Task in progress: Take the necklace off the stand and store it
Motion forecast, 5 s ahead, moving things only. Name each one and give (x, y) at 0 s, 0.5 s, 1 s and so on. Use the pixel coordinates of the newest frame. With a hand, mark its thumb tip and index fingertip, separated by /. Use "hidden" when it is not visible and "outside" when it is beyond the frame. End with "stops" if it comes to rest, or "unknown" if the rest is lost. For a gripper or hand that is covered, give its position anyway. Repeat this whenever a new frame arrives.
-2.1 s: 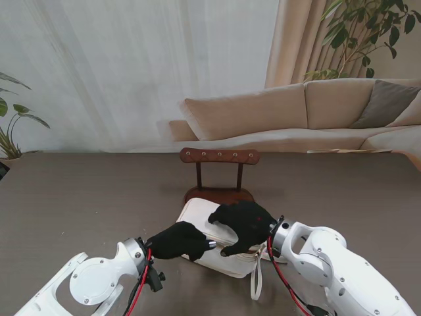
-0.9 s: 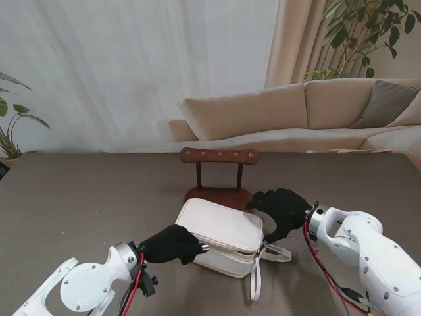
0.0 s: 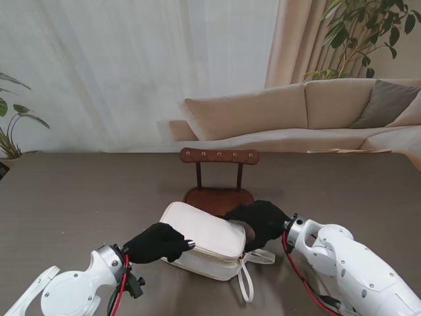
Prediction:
white zippered pouch: (203, 240) (186, 244) (178, 243) (171, 241) (163, 240) (164, 240) (163, 240) stops
left hand: (193, 244)/(184, 243) (177, 240)/(166, 240) (170, 227)/(160, 228) (163, 214)/(154, 217) (157, 201)/(149, 206) (147, 217)/(139, 220) (147, 227)/(138, 229) (152, 240)/(142, 241) (162, 259)/(150, 258) (176, 280)/(162, 273) (187, 286)/(173, 276)
right hand: (245, 250)/(225, 218) (225, 260)/(211, 226) (211, 263)/(200, 230) (197, 266)/(189, 235) (184, 269)/(178, 240) (174, 232)/(170, 208) (160, 236)/(153, 219) (155, 234)/(149, 220) (152, 232)/(147, 219) stops

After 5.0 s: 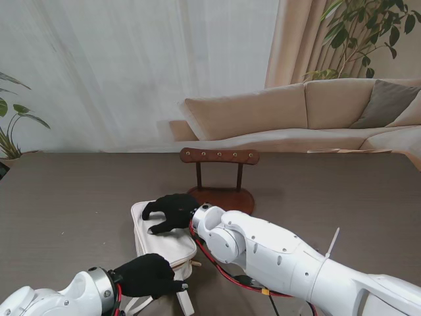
white zippered pouch: (163, 243) (163, 243) (163, 243) (164, 242) (164, 242) (164, 242) (167, 246) (174, 251) (184, 252) stops
left hand: (187, 286)/(173, 276) (199, 290)/(185, 278) (198, 287)/(184, 275) (183, 280)/(169, 272) (177, 276)/(163, 269) (174, 272)/(160, 267) (161, 263)/(147, 262) (160, 254)/(148, 254) (169, 236)/(157, 238) (171, 230)/(158, 232) (167, 231)/(155, 234)
right hand: (149, 231)/(145, 219) (148, 231)/(144, 219) (147, 233)/(144, 219) (148, 233)/(146, 215) (147, 226)/(150, 207) (146, 219)/(153, 197) (151, 220)/(164, 198) (165, 222)/(178, 200) (185, 221)/(197, 199) (204, 220)/(213, 200) (207, 234)/(197, 207)

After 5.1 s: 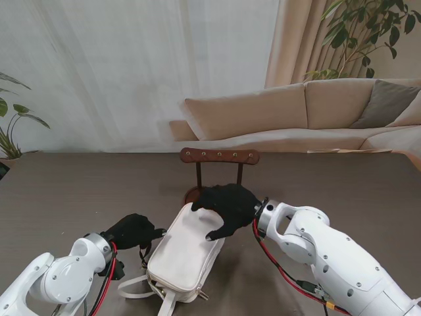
white zippered pouch: (186, 251) (185, 251) (184, 251) (183, 251) (181, 250) (179, 248) (178, 245) (178, 244) (178, 244) (181, 246) (179, 249)
left hand: (166, 232)/(154, 234) (162, 234)/(151, 237) (161, 235)/(150, 238) (157, 237)/(146, 239) (151, 236)/(140, 238) (145, 233)/(133, 236) (140, 229)/(130, 233) (146, 239)/(133, 239) (152, 248)/(139, 244) (147, 250)/(135, 248) (145, 251)/(133, 249)
right hand: (207, 238)/(193, 209) (209, 260)/(180, 224) (204, 270)/(168, 228) (202, 269)/(164, 233) (196, 266)/(165, 229) (189, 261)/(166, 220) (182, 256)/(168, 213) (180, 253)/(171, 208) (181, 252)/(173, 207) (193, 257)/(179, 214) (182, 258)/(168, 219)

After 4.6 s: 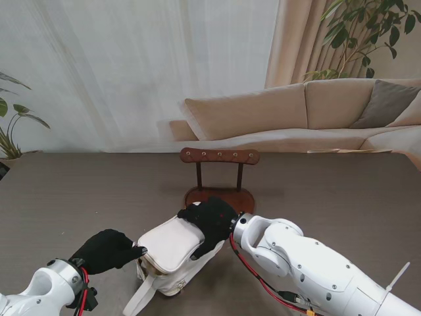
white zippered pouch: (180, 248) (179, 249) (177, 250) (176, 251) (176, 251) (176, 251) (176, 251) (176, 251) (176, 251) (182, 247) (191, 239)
left hand: (146, 250)/(134, 249) (145, 251)/(132, 250) (144, 252)/(131, 251) (143, 254)/(130, 252) (143, 255)/(130, 253) (143, 256)/(130, 254) (145, 256)/(131, 254) (147, 255)/(134, 252) (149, 254)/(136, 250) (150, 249)/(138, 245) (151, 244)/(140, 240)
right hand: (193, 258)/(178, 215) (179, 258)/(165, 221) (165, 258)/(153, 226) (154, 256)/(142, 229) (147, 256)/(133, 230) (142, 258)/(126, 227) (138, 258)/(122, 224) (143, 262)/(128, 235) (145, 262)/(137, 236) (149, 251)/(148, 226) (158, 232)/(163, 209)

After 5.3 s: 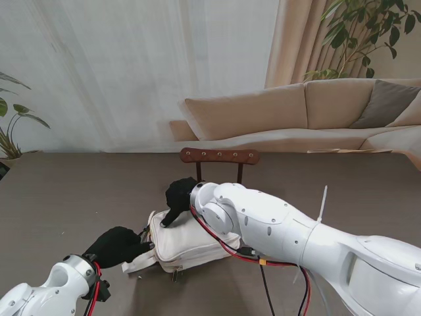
left hand: (153, 245)/(141, 242) (163, 265)/(150, 258) (171, 285)/(157, 274) (178, 285)/(164, 273) (193, 274)/(180, 263) (188, 270)/(179, 258) (177, 272)/(172, 259) (169, 274)/(167, 255) (166, 264)/(166, 238) (163, 247)/(163, 221) (160, 232)/(158, 203)
right hand: (162, 224)/(170, 203) (165, 222)/(173, 201) (166, 219)/(175, 198) (166, 216)/(176, 196) (166, 215)/(176, 196) (168, 215)/(174, 196) (170, 216)/(175, 200) (172, 218)/(176, 204) (175, 216)/(176, 199) (180, 207)/(181, 189) (196, 203)/(195, 184)

